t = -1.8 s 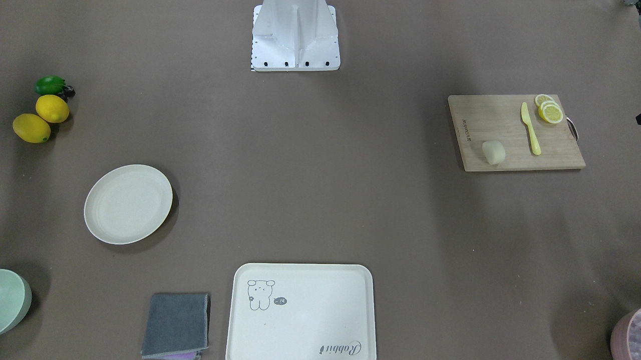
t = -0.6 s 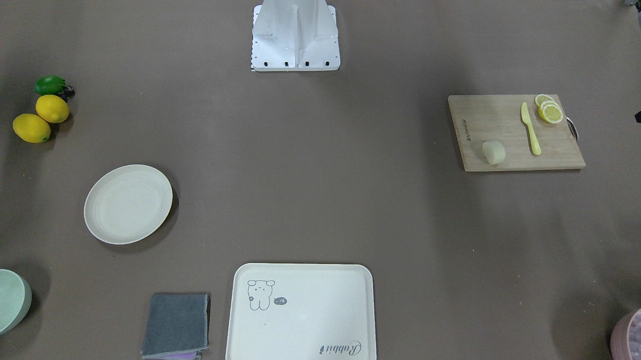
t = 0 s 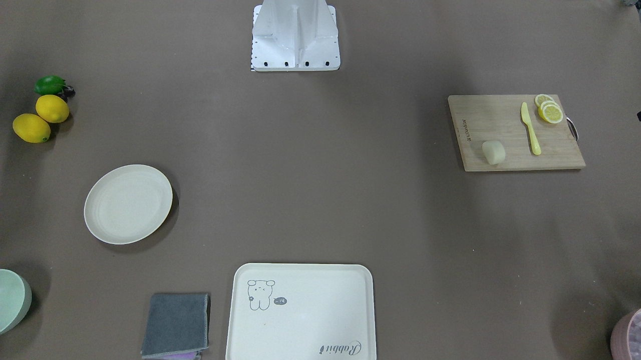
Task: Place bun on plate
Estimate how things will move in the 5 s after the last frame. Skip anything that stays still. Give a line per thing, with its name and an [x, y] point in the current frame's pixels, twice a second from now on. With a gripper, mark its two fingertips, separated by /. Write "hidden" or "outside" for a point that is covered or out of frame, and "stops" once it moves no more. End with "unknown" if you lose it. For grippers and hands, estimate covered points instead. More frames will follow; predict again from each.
robot's right gripper: outside outside outside outside outside outside outside [8, 171]/outside [65, 189]/[32, 198] [93, 198]/[71, 202] [90, 201]/[88, 202]

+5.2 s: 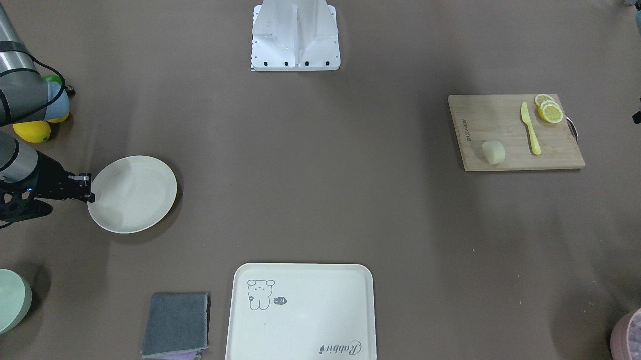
round white plate: [132, 194] [198, 177] [265, 161] [296, 154] stops
small pale bun: [493, 152] [493, 152] [493, 152] [493, 152] [494, 152] [495, 152] [466, 151] [406, 149] [357, 149] [334, 151] [311, 154]
robot's left gripper: outside/[635, 123] outside/[634, 123] [626, 140]/[592, 137] [550, 141]/[521, 142] [513, 145]/[485, 147] [503, 150]/[482, 151] [489, 150]/[480, 150] [425, 154]/[417, 154] [338, 143]/[329, 144] [304, 149]/[295, 150] [300, 152]/[285, 153]
robot's right gripper: [94, 200]/[92, 201] [168, 184]/[166, 184] [248, 158]/[247, 158] [270, 150]/[257, 151] [262, 155]/[230, 158] [248, 159]/[216, 162] [237, 162]/[205, 165] [207, 167]/[175, 170] [167, 174]/[134, 178] [119, 173]/[86, 179] [110, 172]/[76, 178]

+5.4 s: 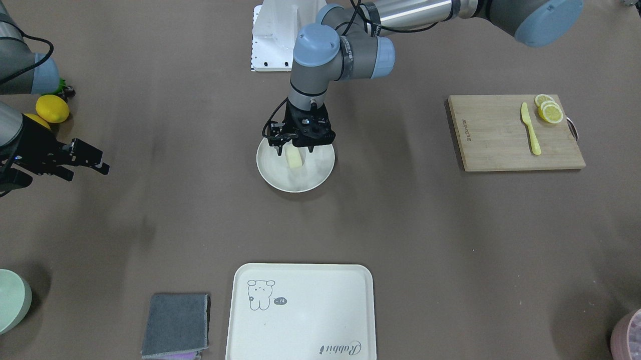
robot's left gripper: [309, 151]/[281, 153] [386, 141]/[349, 142] [481, 150]/[441, 147] [565, 148]/[526, 140] [582, 133]/[547, 124] [608, 137]/[576, 127] outside/[617, 124] outside/[623, 122] outside/[626, 123] stops
robot's right gripper: [108, 172]/[75, 178] [72, 170]/[37, 178] outside outside outside outside outside outside outside outside outside

